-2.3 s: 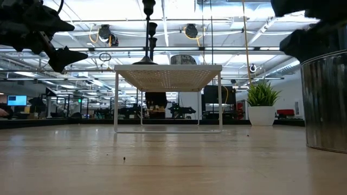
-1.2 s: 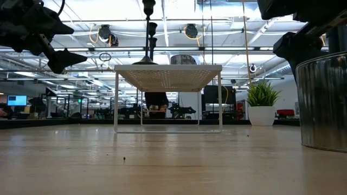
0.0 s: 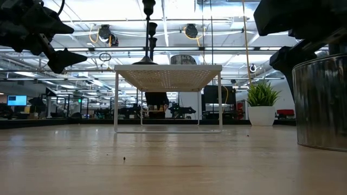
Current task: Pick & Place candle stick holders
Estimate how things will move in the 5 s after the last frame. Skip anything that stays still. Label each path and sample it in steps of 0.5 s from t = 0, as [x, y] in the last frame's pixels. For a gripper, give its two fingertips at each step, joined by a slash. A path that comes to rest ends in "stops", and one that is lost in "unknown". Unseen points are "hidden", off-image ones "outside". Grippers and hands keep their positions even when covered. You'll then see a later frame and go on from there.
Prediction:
mottled silver glass candle holder: [327, 103] [327, 103] [317, 90] [292, 58] [261, 41] [222, 45] [194, 45] [188, 50] [185, 53] [185, 56] [185, 59]
robot's right gripper: outside/[301, 107] outside/[306, 116] outside/[307, 115] [332, 82]/[296, 99] [248, 20]/[239, 42] [203, 35]/[204, 43] [192, 46]/[192, 53] [184, 52]/[185, 58] [182, 53]/[182, 59] [179, 52]/[179, 57] [178, 53]/[179, 57]

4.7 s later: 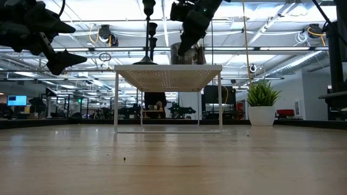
robot's left gripper: [87, 60]/[74, 31] [87, 60]/[74, 32] [87, 60]/[74, 31] [87, 60]/[74, 31] [86, 61]/[75, 30] [88, 36]/outside [60, 39]/outside outside outside outside outside
robot's right gripper: [179, 52]/[179, 57] [178, 53]/[179, 56] [177, 50]/[178, 52] [178, 28]/[181, 31] [205, 11]/[207, 15] outside outside stops

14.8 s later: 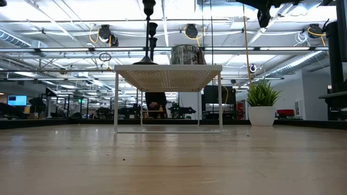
mottled silver glass candle holder: hidden hidden hidden hidden hidden hidden [12, 88] [60, 57] [121, 14] [152, 1] [169, 1]
robot's left gripper: outside outside outside outside outside outside outside [54, 78]/[59, 41] [121, 17]/outside outside outside

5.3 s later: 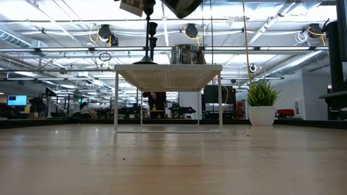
mottled silver glass candle holder: [179, 1] [179, 1] [180, 1] [185, 1] stops
robot's right gripper: outside outside outside outside outside/[183, 0] outside/[183, 0] outside outside/[184, 3] stops

